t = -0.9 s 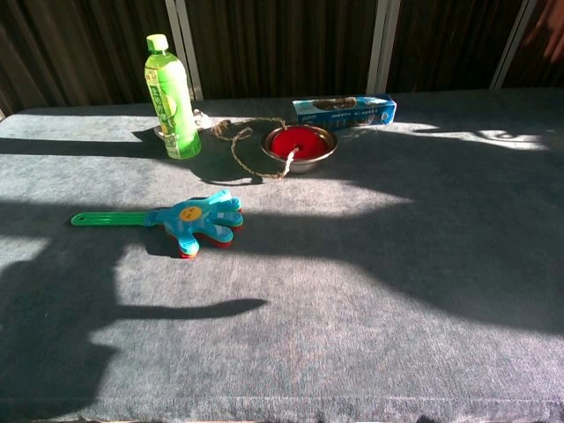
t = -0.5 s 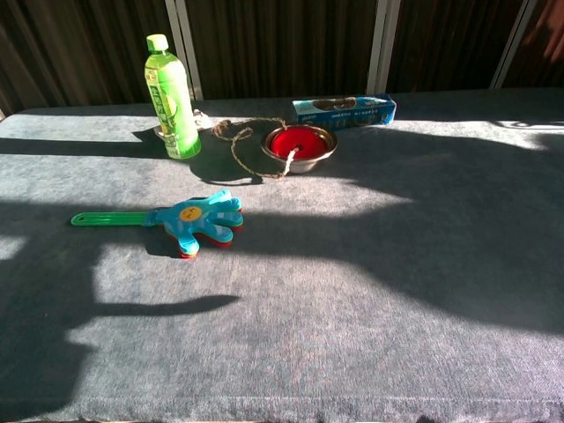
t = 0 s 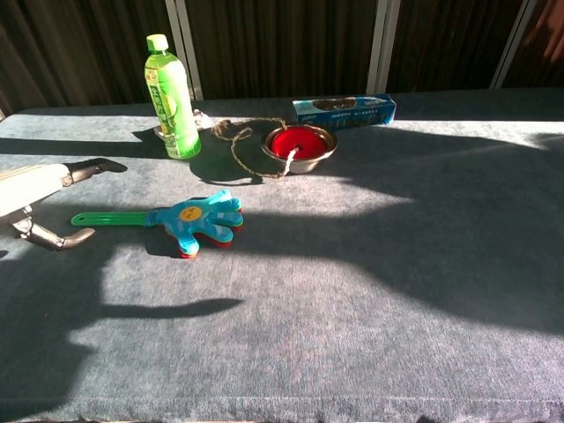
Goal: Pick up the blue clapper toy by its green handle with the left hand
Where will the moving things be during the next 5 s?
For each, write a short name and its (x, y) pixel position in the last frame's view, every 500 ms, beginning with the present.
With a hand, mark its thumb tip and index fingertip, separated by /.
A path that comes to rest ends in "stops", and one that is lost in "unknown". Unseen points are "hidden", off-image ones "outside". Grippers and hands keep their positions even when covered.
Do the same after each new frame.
blue hand clapper with green handle: (176, 220) (176, 220) (176, 220) (179, 220) (189, 207) (191, 170) (193, 207) (161, 156) (107, 49) (131, 101) (174, 195)
left robot hand: (93, 231)/(126, 168) (142, 228)/(167, 186) (143, 229)/(161, 204) (144, 230)/(157, 212) (152, 216)/(166, 199) (151, 188)/(165, 168) (150, 215)/(168, 194) (126, 178)/(140, 158) (88, 96)/(93, 78) (103, 132)/(112, 111) (128, 202)/(150, 178)

